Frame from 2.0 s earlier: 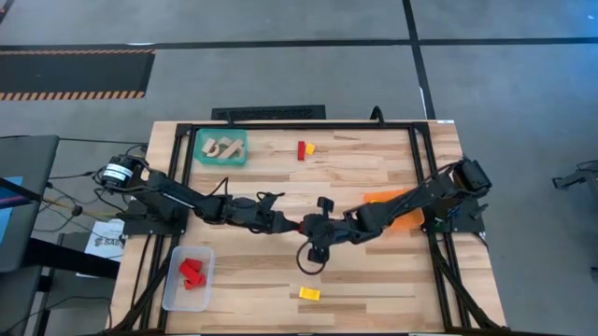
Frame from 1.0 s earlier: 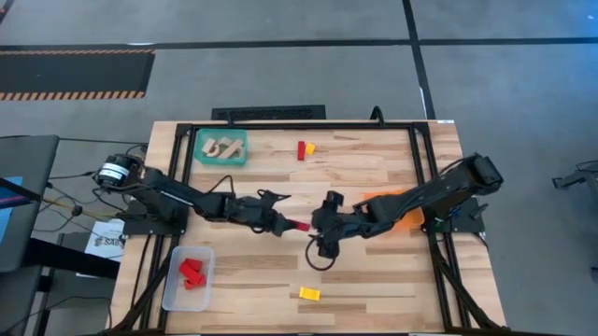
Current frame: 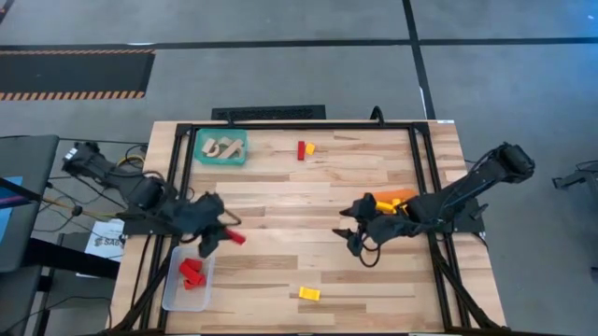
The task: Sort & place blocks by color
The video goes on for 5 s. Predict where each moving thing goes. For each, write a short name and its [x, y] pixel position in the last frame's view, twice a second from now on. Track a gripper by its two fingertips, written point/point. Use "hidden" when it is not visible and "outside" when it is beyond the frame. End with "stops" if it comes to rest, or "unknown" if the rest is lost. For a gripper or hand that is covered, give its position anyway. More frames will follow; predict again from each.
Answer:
red rectangular block: [235, 236] [203, 268] [180, 294] [188, 298] stops
robot's left gripper: [232, 233]/[232, 235] [189, 273]/[189, 274] [178, 293]/[178, 295] [171, 292]/[172, 302] [188, 283]/[187, 298] [242, 202]/[249, 216] [275, 181]/[282, 191] [288, 158]/[295, 168] [300, 157]/[306, 167] [268, 192]/[272, 205] [261, 214]/[263, 228]
robot's right gripper: [332, 230]/[339, 212] [331, 230]/[337, 213] [329, 226]/[337, 210] [329, 224]/[336, 208] [329, 227]/[336, 211] [328, 222]/[338, 209] [327, 212]/[338, 204] [329, 223]/[340, 216] [337, 242]/[345, 231] [339, 273]/[337, 252] [323, 302]/[321, 279]

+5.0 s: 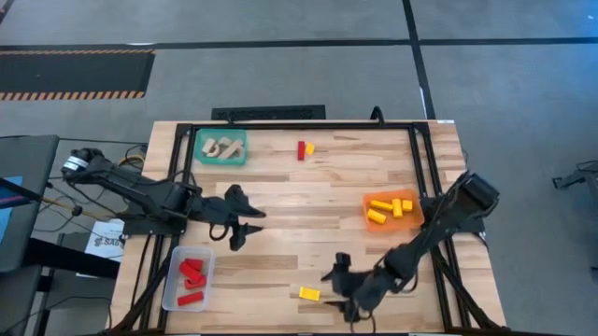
yellow arch block: [309, 294] [309, 294] [309, 294] [329, 276] [345, 253] [334, 245] [320, 244] [319, 238] [319, 238] [318, 236] [327, 225]
robot's left gripper: [261, 214]/[263, 228] [261, 221]/[262, 236] [264, 218]/[265, 232] [268, 216]/[269, 230] [295, 235]/[298, 237] [313, 247]/[316, 246] [317, 242]/[320, 241] [316, 240]/[320, 239] [317, 239]/[319, 238] [317, 237]/[319, 237] [317, 227]/[319, 227]
robot's right gripper: [323, 302]/[321, 279] [308, 305]/[312, 284] [314, 303]/[318, 286] [322, 297]/[324, 289] [346, 261]/[349, 254] [335, 252]/[339, 244] [323, 248]/[326, 241] [321, 243]/[323, 235] [321, 242]/[324, 234] [321, 249]/[326, 232] [343, 244]/[350, 226]

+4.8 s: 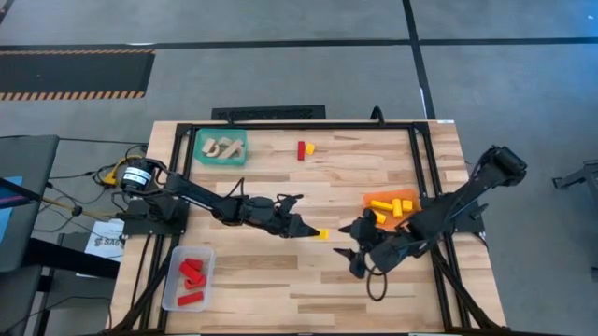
yellow arch block: [318, 233] [340, 212] [375, 210] [383, 215] stops
long red block: [301, 150] [301, 150] [301, 150] [301, 150] [301, 150] [301, 150] [301, 150] [298, 150] [292, 149] [285, 149] [282, 149]
robot's left gripper: [317, 234]/[319, 234] [336, 212]/[339, 213] [381, 203]/[383, 208] [389, 199]/[391, 212] [353, 164]/[358, 182] [309, 141]/[316, 154] [291, 140]/[301, 147] [292, 143]/[304, 146] [286, 145]/[298, 149] [279, 146]/[288, 150] [280, 152]/[283, 154]
robot's right gripper: [332, 249]/[337, 229] [356, 237]/[363, 219] [380, 227]/[385, 208] [383, 222]/[388, 204] [382, 215]/[388, 197] [372, 203]/[380, 188] [348, 178]/[360, 170] [342, 187]/[353, 179] [343, 191]/[353, 181] [344, 203]/[353, 191] [344, 208]/[352, 196]

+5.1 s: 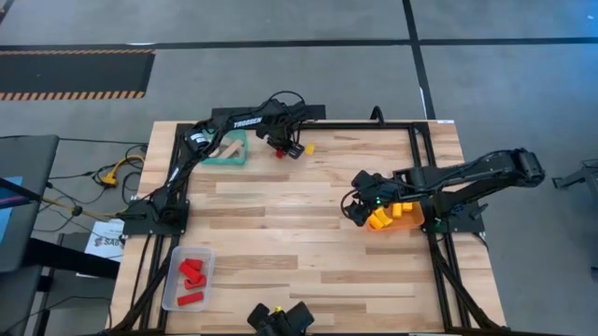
long red block: [282, 149] [261, 166] [211, 233] [180, 270] [177, 270] [181, 266] stops
robot's left gripper: [281, 152]/[283, 153] [263, 153]/[265, 156] [207, 246]/[210, 249] [182, 270]/[186, 272] [173, 271]/[185, 274] [218, 230]/[230, 236] [271, 178]/[277, 192] [300, 148]/[299, 165] [299, 144]/[311, 152] stops
robot's right gripper: [344, 209]/[352, 197] [342, 214]/[350, 201] [331, 199]/[336, 185] [331, 188]/[336, 175] [331, 188]/[336, 175] [331, 189]/[336, 176] [334, 191]/[342, 181] [347, 203]/[356, 194] stops

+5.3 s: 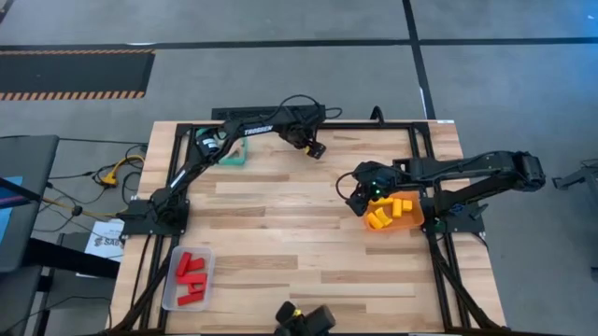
small yellow cube: [308, 148] [306, 148] [294, 147] [291, 146] [288, 144] [285, 143] hidden hidden hidden hidden [354, 206]
robot's left gripper: [302, 145]/[313, 152] [299, 142]/[310, 145] [288, 144]/[297, 148] [284, 143]/[293, 149] [280, 141]/[289, 146] [281, 140]/[287, 144] [285, 138]/[289, 140] [282, 131]/[286, 134] [260, 145]/[264, 148] [316, 203]/[316, 208] [371, 203]/[372, 208]
robot's right gripper: [345, 203]/[354, 193] [344, 198]/[353, 189] [343, 198]/[353, 189] [343, 198]/[353, 188] [338, 190]/[346, 181] [338, 189]/[347, 181] [338, 191]/[347, 182] [338, 191]/[346, 181] [337, 194]/[344, 185] [355, 196]/[364, 186] [370, 180]/[375, 170]

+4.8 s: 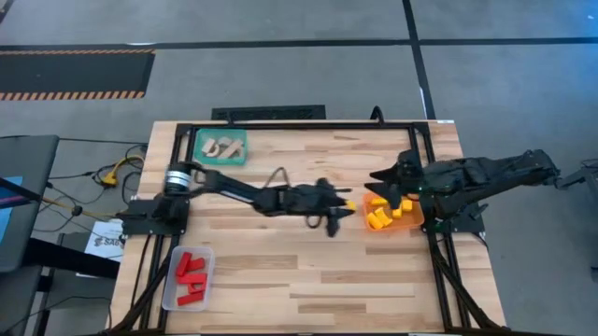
small yellow cube: [349, 205] [362, 206] [372, 206] stops
robot's left gripper: [349, 204]/[351, 209] [385, 204]/[387, 210] [383, 190]/[385, 208] [336, 165]/[340, 187] [267, 154]/[275, 171] [227, 157]/[228, 161] [225, 165]/[225, 165] [222, 165]/[222, 165] [226, 170]/[226, 170] [233, 177]/[233, 177] [232, 173]/[232, 173]
robot's right gripper: [363, 185]/[369, 176] [375, 176]/[379, 166] [376, 170]/[381, 161] [380, 172]/[385, 160] [364, 174]/[371, 159] [346, 170]/[351, 160] [352, 173]/[352, 172] [371, 173]/[371, 173] [371, 184]/[371, 184] [369, 194]/[369, 193] [368, 195]/[368, 194]

